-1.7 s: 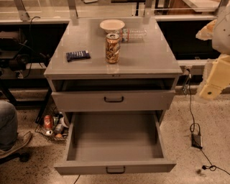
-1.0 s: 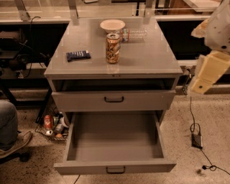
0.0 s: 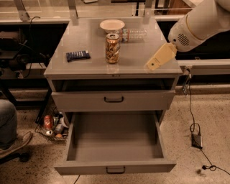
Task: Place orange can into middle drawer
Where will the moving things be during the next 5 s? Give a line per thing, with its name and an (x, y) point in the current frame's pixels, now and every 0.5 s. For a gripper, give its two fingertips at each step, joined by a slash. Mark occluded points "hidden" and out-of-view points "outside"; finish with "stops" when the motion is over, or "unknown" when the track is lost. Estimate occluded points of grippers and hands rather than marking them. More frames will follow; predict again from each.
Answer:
orange can: (112, 49) (112, 49) (112, 49) (112, 49) (112, 49) (112, 49) (112, 50) (114, 52) (122, 60) (128, 68) (126, 71)
robot gripper: (147, 69)/(154, 54) (140, 66)/(148, 51) (126, 61)/(134, 46) (107, 54)/(115, 40) (95, 52)/(104, 38) (96, 50)/(106, 38) (100, 50)/(109, 40) (105, 51)/(114, 43) (113, 60)/(121, 50) (119, 68)/(126, 57) (118, 72)/(124, 60)

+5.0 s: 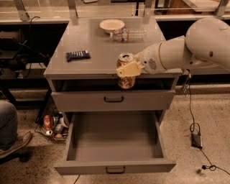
orange can: (126, 71) (123, 98) (119, 125) (118, 127) (121, 132) (123, 138) (121, 141) (117, 141) (115, 141) (114, 139) (110, 129)
robot gripper: (118, 72)/(124, 60) (114, 100)/(120, 90) (110, 128)/(116, 120) (109, 130)/(115, 121) (112, 135)/(118, 127) (115, 140)/(120, 133) (114, 142)/(119, 135) (110, 143)/(115, 135) (106, 144)/(112, 134) (103, 146)/(110, 132) (102, 147)/(109, 132)

